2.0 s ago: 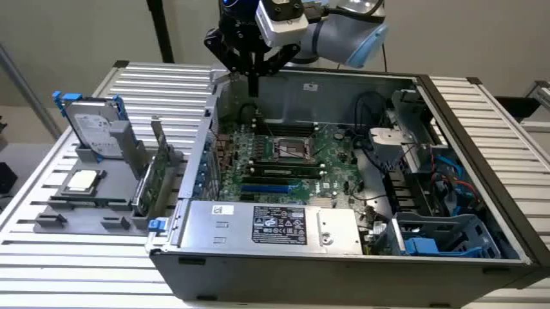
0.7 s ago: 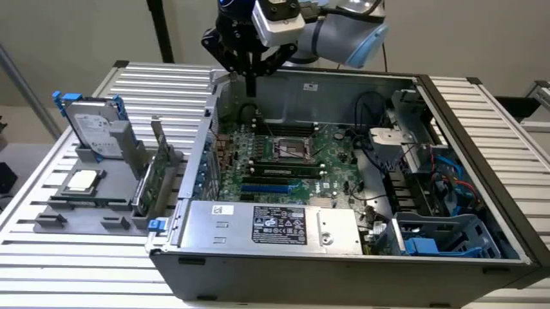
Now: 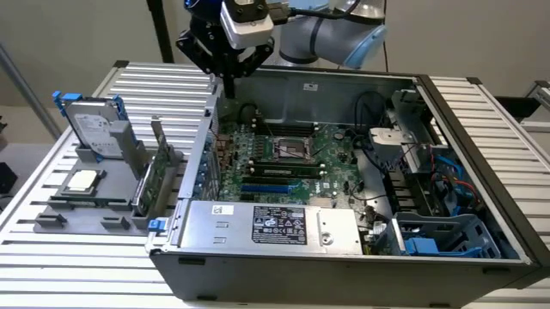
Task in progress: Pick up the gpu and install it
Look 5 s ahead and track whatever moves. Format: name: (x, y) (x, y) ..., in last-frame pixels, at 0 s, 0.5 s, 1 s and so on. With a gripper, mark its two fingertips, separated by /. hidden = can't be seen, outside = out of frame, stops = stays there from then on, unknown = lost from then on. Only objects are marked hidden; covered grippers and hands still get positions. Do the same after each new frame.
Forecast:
gripper: (230, 97)/(230, 97) (215, 98)/(215, 98) (199, 100)/(199, 100) (183, 103)/(183, 103) (168, 107)/(168, 107) (155, 113)/(155, 113) (145, 120)/(145, 120) (136, 123)/(136, 123) (136, 123)/(136, 123) (136, 123)/(136, 123) (146, 121)/(124, 120)

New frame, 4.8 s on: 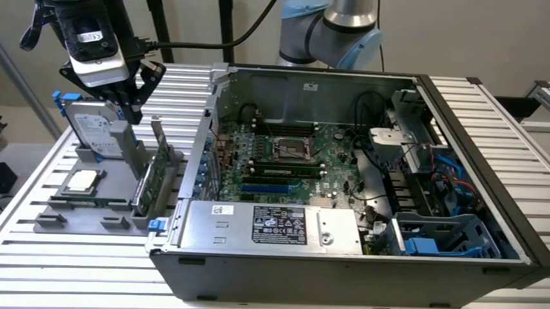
gripper: (136, 123)/(136, 123) (163, 118)/(104, 114) (163, 118)/(104, 114) (163, 121)/(105, 117) (164, 125)/(107, 122) (164, 130)/(108, 126) (164, 135)/(109, 131) (165, 139)/(110, 135) (165, 143)/(111, 140) (164, 147)/(110, 144) (162, 151)/(109, 148)

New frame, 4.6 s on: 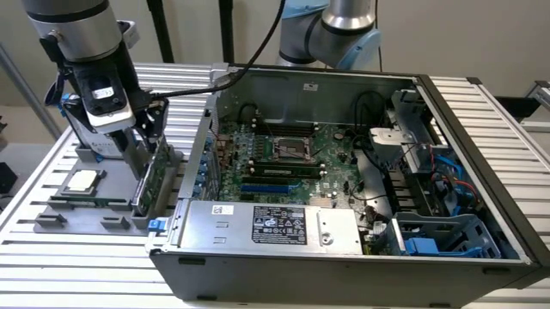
gripper: (163, 148)/(110, 145) (162, 152)/(109, 149) (162, 156)/(110, 153) (164, 160)/(112, 157) (165, 164)/(115, 161) (167, 167)/(117, 164) (168, 170)/(119, 168) (169, 172)/(121, 170) stops

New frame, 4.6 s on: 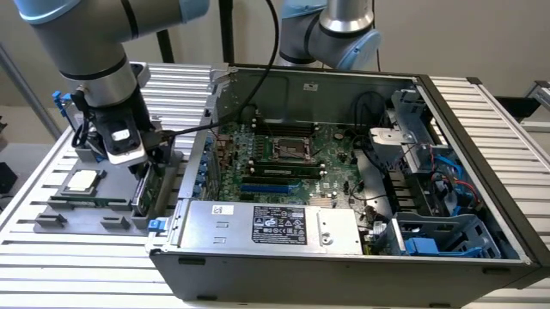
gripper: (171, 172)/(123, 169) (171, 173)/(123, 170) (149, 176)/(149, 176) stops

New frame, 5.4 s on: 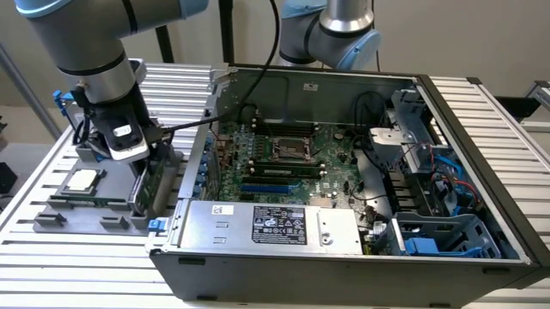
green graphics card: (149, 171) (146, 163) (144, 156) (142, 148) (140, 141) (141, 133) (144, 125) (149, 117) (159, 110) (170, 104) (187, 105)
gripper: (148, 173)/(148, 173) (145, 166)/(145, 166) (141, 157)/(141, 157) (138, 148)/(138, 148) (138, 138)/(138, 138) (139, 128)/(139, 128) (144, 118)/(144, 118) (149, 106)/(149, 106) (157, 93)/(157, 93) (172, 87)/(172, 87) (189, 88)/(189, 88)

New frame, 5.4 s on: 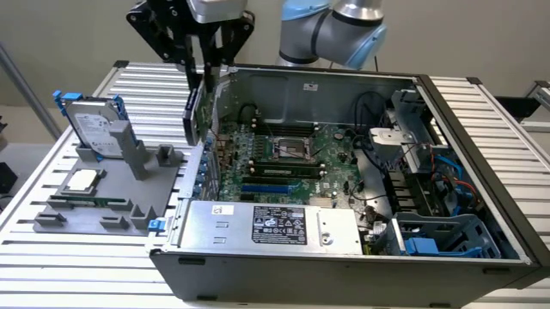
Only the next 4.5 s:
green graphics card: (200, 106) (217, 110) (235, 113) (253, 119) (269, 123) (279, 126) (290, 130) stops
gripper: (203, 89)/(203, 89) (221, 91)/(221, 91) (239, 97)/(239, 97) (256, 103)/(256, 103) (273, 109)/(273, 109) (288, 114)/(288, 114) (293, 117)/(293, 117) stops

